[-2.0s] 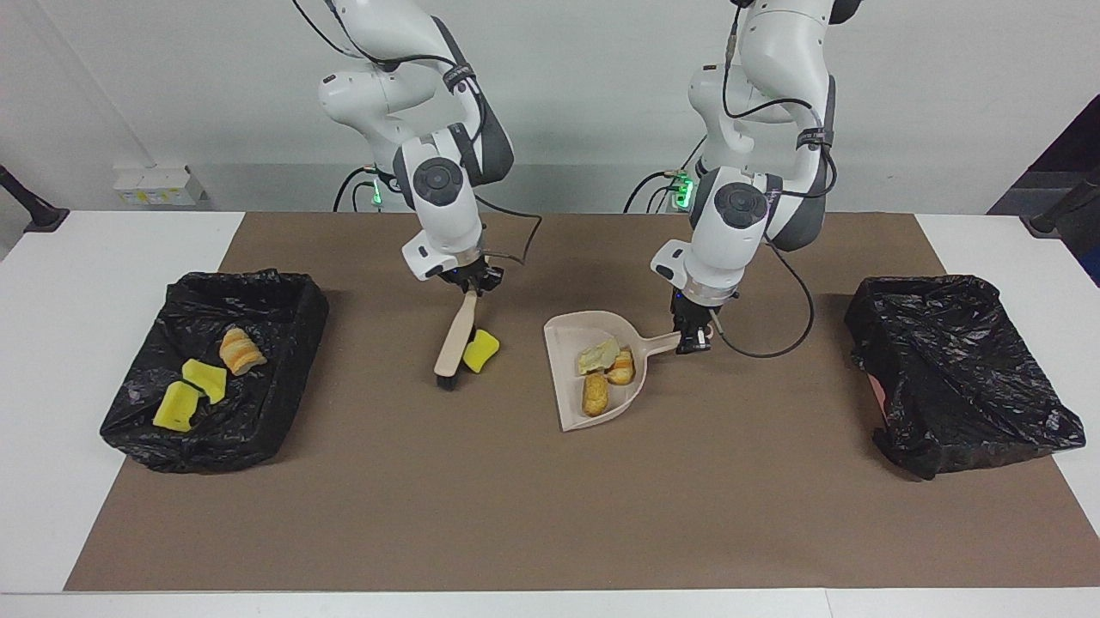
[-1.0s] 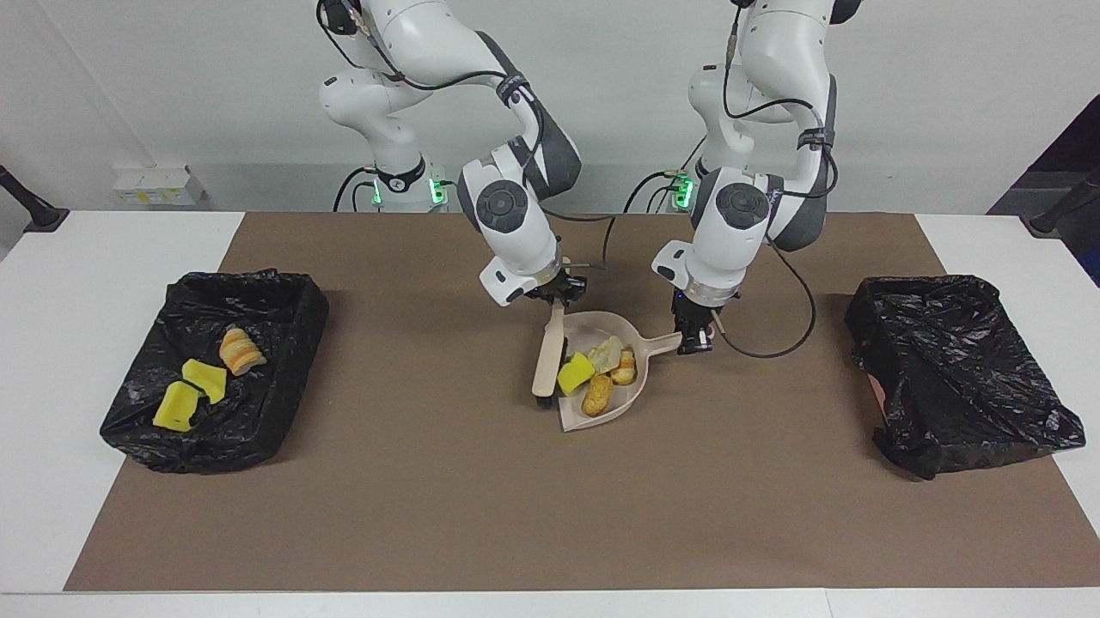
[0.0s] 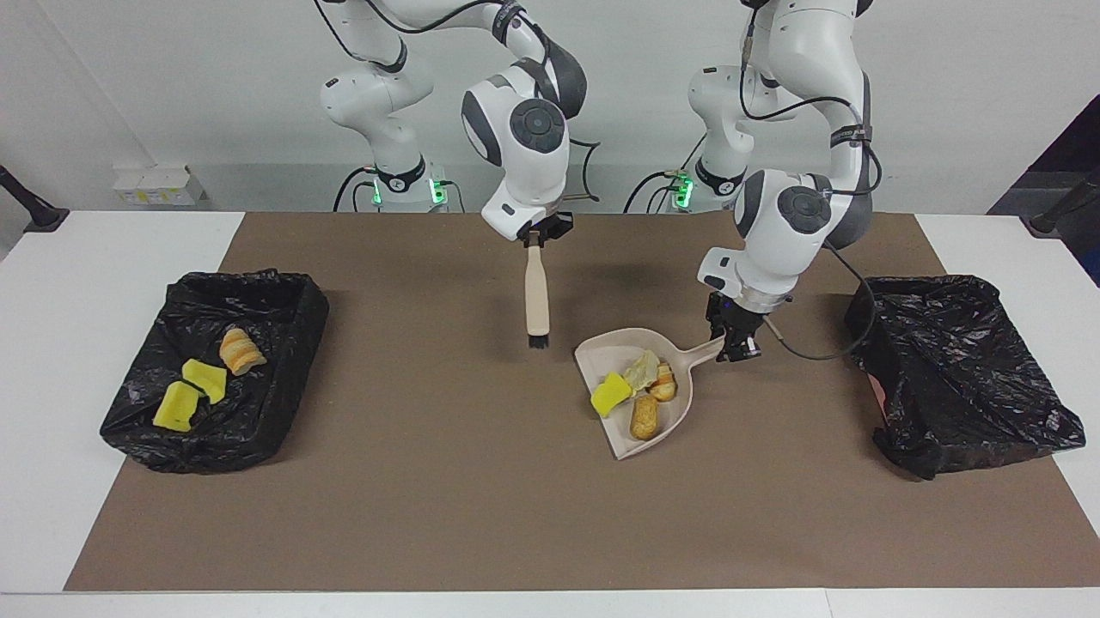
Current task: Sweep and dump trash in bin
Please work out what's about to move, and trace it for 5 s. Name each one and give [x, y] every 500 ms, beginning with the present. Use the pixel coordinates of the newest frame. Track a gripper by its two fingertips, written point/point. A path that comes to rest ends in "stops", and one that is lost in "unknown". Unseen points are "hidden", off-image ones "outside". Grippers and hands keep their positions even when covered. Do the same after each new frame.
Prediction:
beige hand brush: [536, 294] [575, 288] [600, 283] [595, 280] [595, 278] [595, 271] stops
beige dustpan: [639, 386] [663, 391] [674, 388] [674, 388] [669, 381] [670, 382] [690, 389] [745, 393] [846, 376] [986, 343] [1035, 335]
yellow sponge piece: [610, 393] [636, 399] [648, 395] [649, 393] [647, 387] [643, 383] [661, 389] [716, 396] [819, 383] [963, 356] [1010, 348]
oblong golden bread piece: [644, 415] [673, 420] [684, 417] [686, 417] [681, 408] [672, 403] [691, 408] [749, 412] [856, 396] [1005, 364] [1055, 356]
small striped croissant: [662, 381] [688, 382] [696, 379] [696, 379] [692, 374] [692, 373] [711, 378] [767, 380] [865, 362] [1001, 329] [1052, 316]
pale greenish food scrap: [639, 371] [665, 374] [676, 369] [676, 369] [673, 365] [672, 363] [690, 367] [744, 369] [843, 352] [981, 322] [1013, 312]
left gripper: [528, 245]/[541, 245] [565, 247]/[579, 247] [589, 244]/[603, 244] [583, 242]/[599, 242] [575, 241]/[605, 241] [564, 233]/[610, 233] [519, 226]/[573, 221] [434, 230]/[493, 220] [336, 240]/[400, 228] [258, 239]/[326, 231] [240, 239]/[308, 233]
right gripper: [718, 340]/[725, 357] [740, 336]/[749, 352] [749, 336]/[759, 354] [726, 327]/[754, 360] [729, 333]/[744, 353] [733, 335]/[744, 352] [753, 336]/[764, 353] [809, 329]/[822, 344] [906, 301]/[921, 314] [1035, 263]/[1052, 276] outside

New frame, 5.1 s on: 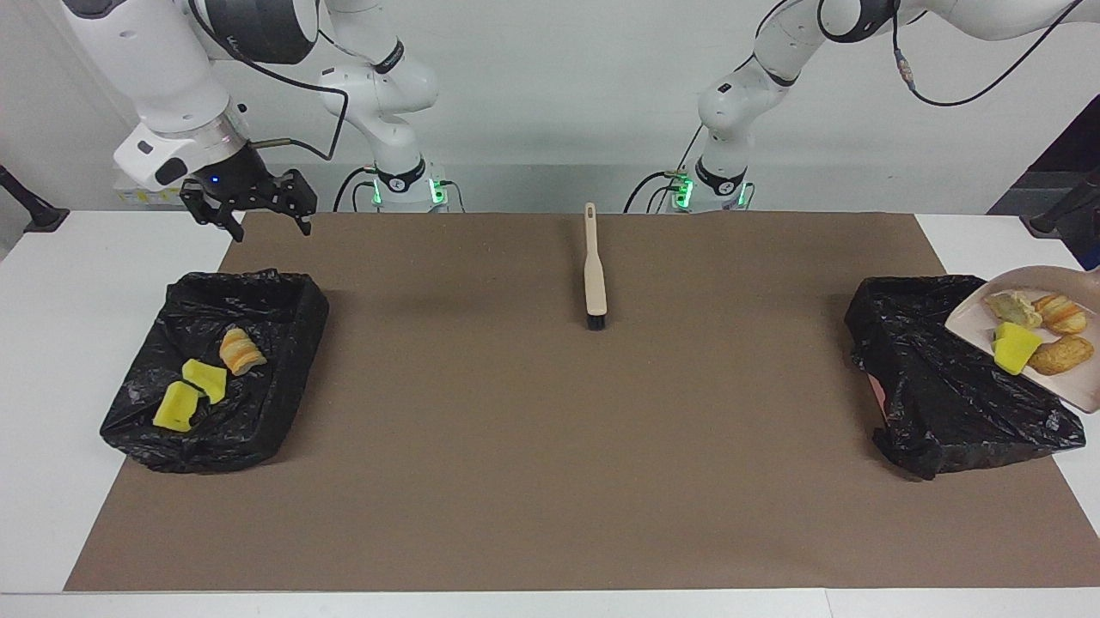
beige dustpan: [1042, 335] [1062, 342] [1062, 355] [1008, 380] [867, 412] [709, 421] [628, 422] [621, 424] [615, 424] stops
yellow sponge piece: [1016, 347] [977, 373] [985, 383] stops
oblong golden bread piece: [1061, 355] [1008, 394] [992, 414] [992, 414] hidden [992, 414] stops
small striped croissant: [1059, 314] [982, 333] [899, 316] stops
pale greenish food scrap: [1014, 311] [967, 344] [962, 357] [962, 357] hidden [962, 357] stops
right gripper: outside outside outside outside [903, 316]/[925, 324] [712, 332]/[733, 336] [622, 344]/[643, 346] [613, 351]/[634, 353] [605, 357]/[627, 358] [610, 357]/[649, 358] [682, 338]/[743, 340]

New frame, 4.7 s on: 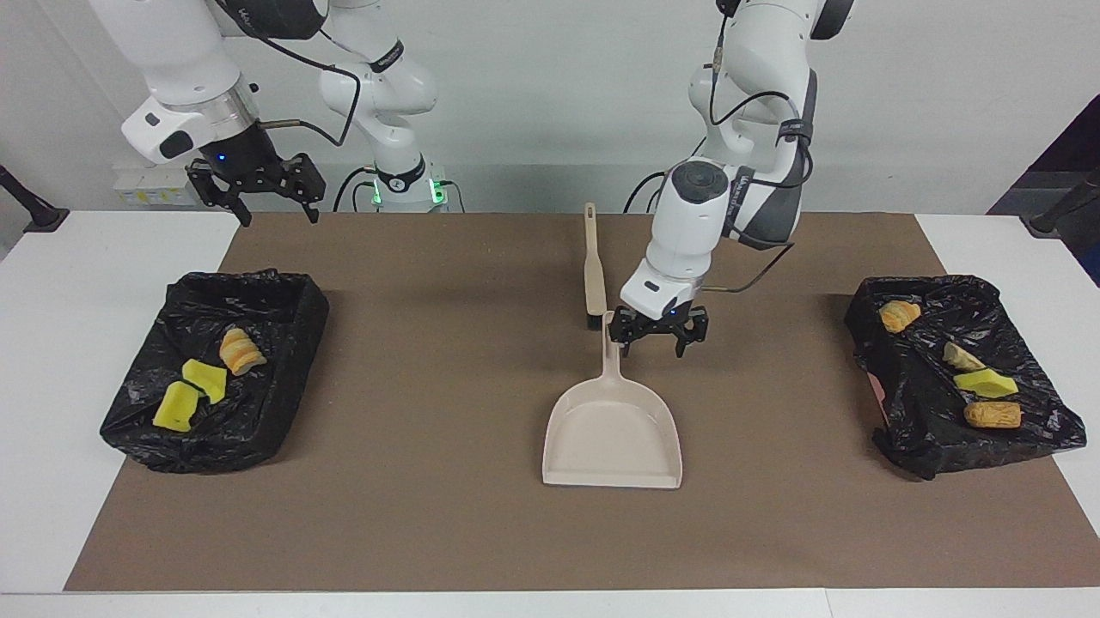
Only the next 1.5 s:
right gripper: [622, 355]/[681, 355] [741, 321]/[805, 324] [795, 273]/[858, 274] [825, 221]/[892, 221]

